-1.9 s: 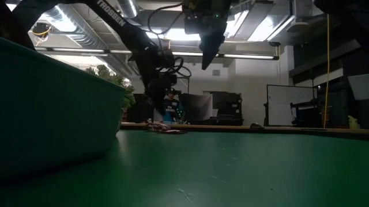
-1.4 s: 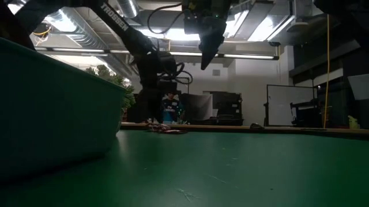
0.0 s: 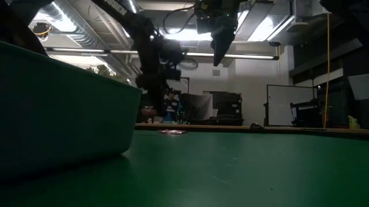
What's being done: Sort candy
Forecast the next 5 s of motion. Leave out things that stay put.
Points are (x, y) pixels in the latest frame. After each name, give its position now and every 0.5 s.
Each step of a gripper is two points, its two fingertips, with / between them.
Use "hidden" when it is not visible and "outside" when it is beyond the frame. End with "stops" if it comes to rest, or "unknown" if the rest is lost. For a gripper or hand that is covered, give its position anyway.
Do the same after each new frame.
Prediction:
teal plastic bin: (66, 111) (66, 111) (66, 111) (66, 111) (66, 111) (66, 111) (63, 112) (46, 114) (29, 116) (14, 113) (13, 113)
brown wrapped candy pack: (149, 112) (145, 56) (99, 18) (72, 22) (72, 40) (88, 68) (82, 67) (48, 60) (20, 55) hidden hidden
robot's left gripper: (162, 112)/(162, 113) (162, 48)/(160, 45) (121, 1)/outside (106, 21)/(100, 10) (100, 42)/(89, 26) (133, 62)/(124, 43) (120, 99)/(108, 92) (85, 100)/(84, 99) (9, 99)/(8, 99) outside (9, 87)/outside
robot's right gripper: (216, 63)/(215, 66) (211, 66)/(211, 70) (202, 70)/(202, 74) stops

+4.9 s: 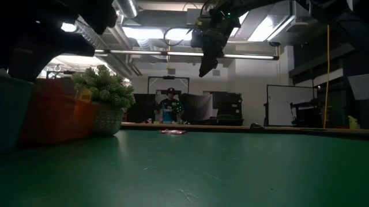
robot's left gripper: (7, 95)/outside (38, 44)/(19, 34) (132, 38)/(129, 34) (161, 82)/(163, 80) (166, 113)/(169, 112) (168, 128)/(172, 128) (170, 127)/(176, 126) (173, 132)/(180, 133) (172, 138)/(177, 139) (176, 138)/(176, 138) (178, 136)/(178, 136)
robot's right gripper: (200, 71)/(200, 76) (200, 71)/(200, 76) (198, 70)/(198, 75) (212, 58)/(211, 64) (205, 82)/(202, 87) (198, 97)/(196, 101) (198, 97)/(196, 101) (199, 97)/(197, 101) (199, 98)/(198, 102) (200, 94)/(198, 98) (205, 83)/(204, 86)

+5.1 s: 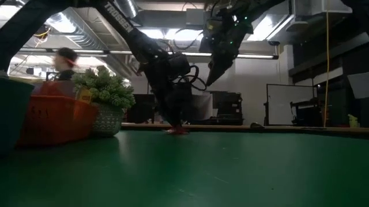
robot's left gripper: (180, 130)/(180, 130) (170, 81)/(170, 81) (94, 23)/(94, 23) outside outside (50, 8)/(47, 3) (99, 1)/(99, 1) (85, 34)/(85, 34) (83, 32)/(83, 32) (94, 47)/(94, 47) (99, 51)/(99, 51)
robot's right gripper: (208, 83)/(206, 85) (218, 63)/(216, 66) (225, 49)/(223, 54) (222, 36)/(218, 43) (227, 25)/(220, 33) (259, 0)/(249, 11) outside (287, 9)/(286, 10) (281, 43)/(281, 43) (279, 61)/(279, 61) (286, 80)/(286, 80)

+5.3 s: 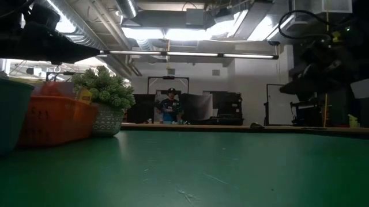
robot's right gripper: (281, 91)/(281, 91) (275, 74)/(275, 74) (284, 67)/(284, 67) (292, 69)/(292, 69) (291, 67)/(291, 67) (291, 67)/(291, 67) (293, 50)/(293, 50) (294, 54)/(294, 54) stops

